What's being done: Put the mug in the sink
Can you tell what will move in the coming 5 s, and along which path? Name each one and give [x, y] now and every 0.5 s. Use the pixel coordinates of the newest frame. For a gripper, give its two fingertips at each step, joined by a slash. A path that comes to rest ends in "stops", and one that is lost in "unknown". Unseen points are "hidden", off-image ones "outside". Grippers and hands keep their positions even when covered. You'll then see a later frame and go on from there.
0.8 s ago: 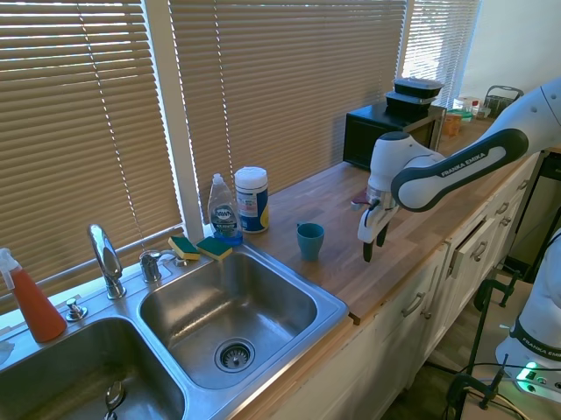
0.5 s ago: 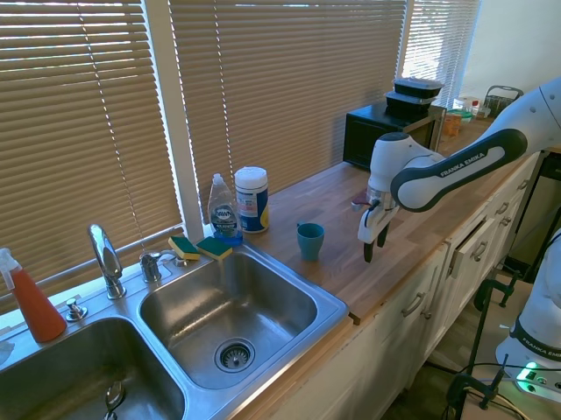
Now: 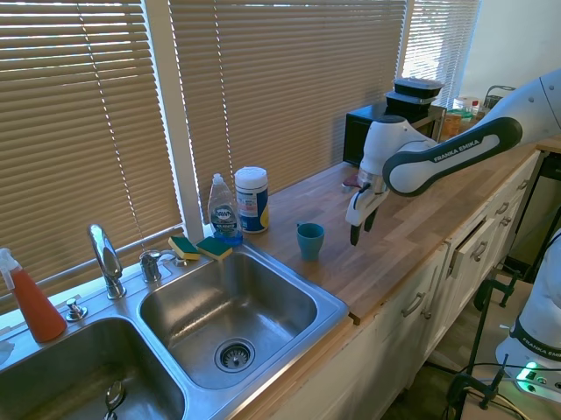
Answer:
teal mug: [309, 241] [309, 241] [309, 241] [309, 241] [309, 241] [308, 242] [303, 242] [295, 240] [273, 249] [248, 277] [233, 312]
gripper: [369, 230]/[356, 244] [341, 219]/[326, 231] [317, 232]/[301, 245] [310, 246]/[294, 259] [308, 248]/[294, 258] [305, 251]/[298, 256] [300, 250]/[299, 251] [291, 245]/[291, 245] [260, 260]/[260, 260] [238, 287]/[238, 287] [227, 322]/[227, 322]

